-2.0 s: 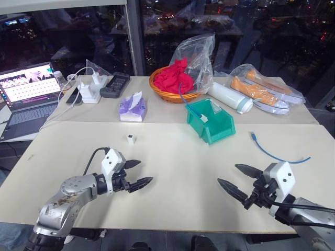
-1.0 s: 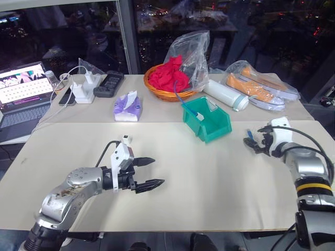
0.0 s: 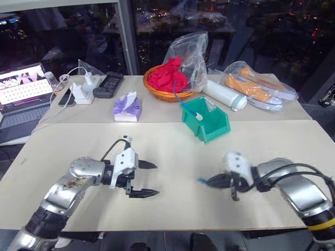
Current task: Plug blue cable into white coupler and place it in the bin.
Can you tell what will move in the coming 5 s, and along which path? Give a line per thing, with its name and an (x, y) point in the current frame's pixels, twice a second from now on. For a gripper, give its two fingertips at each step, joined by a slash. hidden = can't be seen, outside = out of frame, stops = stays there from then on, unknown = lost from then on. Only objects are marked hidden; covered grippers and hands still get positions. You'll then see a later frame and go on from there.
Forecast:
blue network cable: (230, 178) (220, 182) (222, 183) (222, 184) (232, 174) (229, 170) (234, 165) (247, 153) (233, 140) (222, 130) (230, 141)
white coupler: (130, 139) (130, 139) (130, 139) (130, 139) (130, 139) (130, 139) (130, 139) (130, 139) (130, 139) (130, 139) (161, 153)
left gripper: (158, 167)/(160, 192) (177, 171)/(175, 196) (191, 180)/(189, 199) (193, 187)/(194, 191) (207, 176)/(208, 180) (207, 174)/(208, 178) (198, 169)/(201, 181) (170, 154)/(177, 174) (146, 145)/(158, 155) (127, 138)/(140, 140) (163, 151)/(167, 156)
right gripper: (206, 183)/(207, 180) (196, 185)/(199, 168) (205, 182)/(216, 163) (211, 204)/(225, 190) (216, 178)/(213, 164) (212, 178)/(207, 162) (214, 172)/(212, 163) (225, 158)/(224, 154) (211, 150)/(210, 147) (199, 144)/(199, 141) (207, 155)/(206, 152)

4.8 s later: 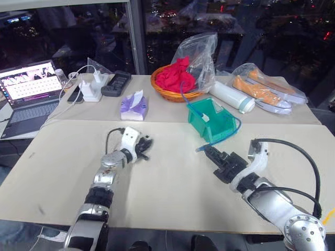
blue network cable: (228, 134) (232, 151) (223, 155) (221, 156) (219, 157) (219, 155) (218, 153) (217, 152) (214, 152) (210, 152) (215, 149)
white coupler: (146, 139) (185, 174) (189, 174) (190, 174) (191, 174) (192, 175) (194, 175) (195, 175) (194, 176) (193, 177) (195, 173)
left gripper: (146, 138)/(152, 140) (187, 172)/(190, 180) (188, 169)/(194, 180) (189, 170)/(195, 180) (189, 170)/(196, 180) (191, 171)/(198, 181) (193, 171)/(200, 181) (194, 172)/(201, 182) (192, 173)/(200, 183) (191, 174)/(198, 184) (192, 172)/(202, 187)
right gripper: (205, 150)/(204, 146) (210, 164)/(210, 161) (202, 169)/(202, 165) (199, 171)/(199, 167) (197, 172)/(197, 168) (199, 172)/(199, 168) (201, 172)/(201, 168) (201, 173)/(201, 169) (200, 174)/(200, 170) (198, 175)/(198, 171) (201, 170)/(201, 167)

